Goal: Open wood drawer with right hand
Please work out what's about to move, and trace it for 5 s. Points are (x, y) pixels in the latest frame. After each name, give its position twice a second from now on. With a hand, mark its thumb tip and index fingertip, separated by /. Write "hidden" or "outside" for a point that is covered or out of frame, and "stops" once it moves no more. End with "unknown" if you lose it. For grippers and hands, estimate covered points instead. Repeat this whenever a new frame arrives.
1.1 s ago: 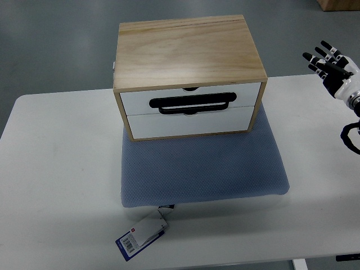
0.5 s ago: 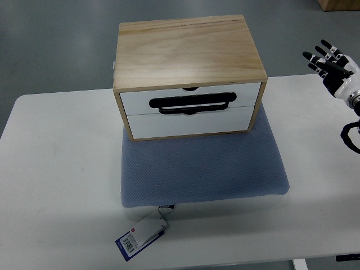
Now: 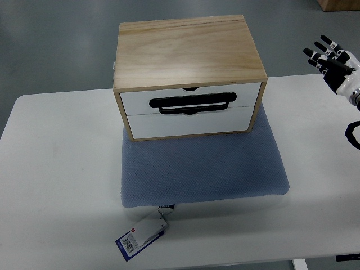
black and white robot hand: (304, 51)/(322, 37) (313, 46)/(331, 32) (327, 38)/(346, 22) (304, 49)/(307, 22) (281, 60)/(268, 23) (258, 71)/(229, 23) (222, 110)/(184, 73) (202, 127)/(167, 94) (200, 130)/(169, 98) (203, 132)/(176, 98) (208, 136)/(183, 102)

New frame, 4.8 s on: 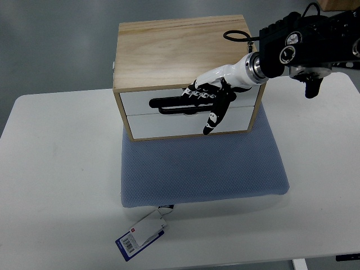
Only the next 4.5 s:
white-fronted wooden drawer with black handle: (191, 99) (191, 103) (192, 107) (193, 112) (195, 115) stops
black and white robot hand: (205, 133)/(181, 98) (212, 140)/(186, 107) (220, 147)/(191, 116) (231, 155)/(198, 126) (243, 163)/(206, 133) (252, 148)/(216, 114) (266, 81)/(231, 47) (295, 5)/(269, 0) (307, 7)/(308, 0) (308, 28)/(325, 15)

